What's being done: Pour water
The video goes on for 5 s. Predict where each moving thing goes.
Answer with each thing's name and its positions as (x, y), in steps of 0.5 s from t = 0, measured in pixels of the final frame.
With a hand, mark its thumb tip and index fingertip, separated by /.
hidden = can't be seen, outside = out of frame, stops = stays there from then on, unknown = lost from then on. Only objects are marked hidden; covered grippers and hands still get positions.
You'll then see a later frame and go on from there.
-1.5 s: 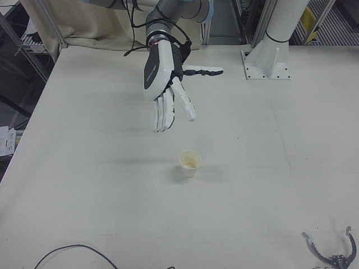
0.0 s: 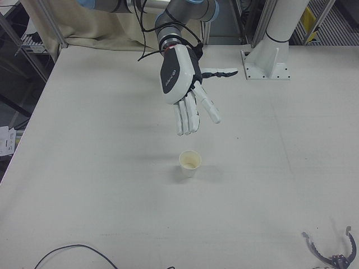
left robot hand: (237, 71)/(218, 122) (237, 71)/(219, 122) (238, 72)/(220, 122) (238, 71)/(221, 122) (238, 69)/(222, 121) (229, 92)/(210, 142) (218, 118)/(197, 165) (208, 140)/(186, 184) (205, 141)/(181, 184) (201, 142)/(177, 183) (203, 145)/(180, 185)

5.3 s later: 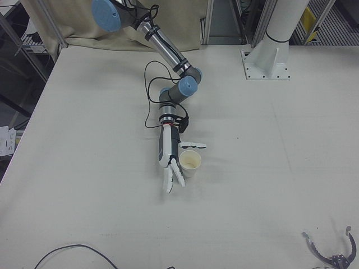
white paper cup: (190, 164) (194, 163) (199, 161) (205, 158) (215, 151) (235, 137) (257, 120) (281, 102) (297, 87) (294, 80) (282, 76)
beige mug: hidden hidden hidden hidden hidden (321, 123) (315, 119) (308, 114) (305, 112) (320, 115) (328, 117)
left robot hand: (205, 146)/(183, 186) (209, 150)/(196, 182) (214, 150)/(203, 176) (219, 149)/(209, 169) (230, 144)/(221, 162) (252, 130)/(243, 151) (275, 114)/(271, 131) (297, 97)/(302, 108) (314, 82)/(324, 89) (312, 74)/(319, 82) (303, 69)/(305, 79)
right robot hand: outside outside outside outside outside (310, 113)/(312, 129) (304, 109)/(306, 126) (297, 105)/(298, 121) (294, 102)/(295, 118) (307, 105)/(310, 122) (315, 107)/(318, 124)

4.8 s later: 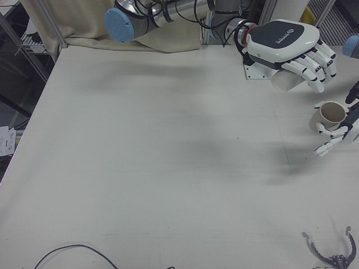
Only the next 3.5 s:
white paper cup: (292, 76) (271, 75) (250, 75) (236, 96) (223, 118) (215, 131) (211, 135) (179, 149)
left robot hand: (311, 70)/(316, 79) (293, 67)/(291, 78) (275, 64)/(267, 77) (260, 85)/(250, 101) (244, 108)/(233, 126) (235, 121)/(223, 141) (233, 124)/(221, 143) (230, 128)/(217, 149)

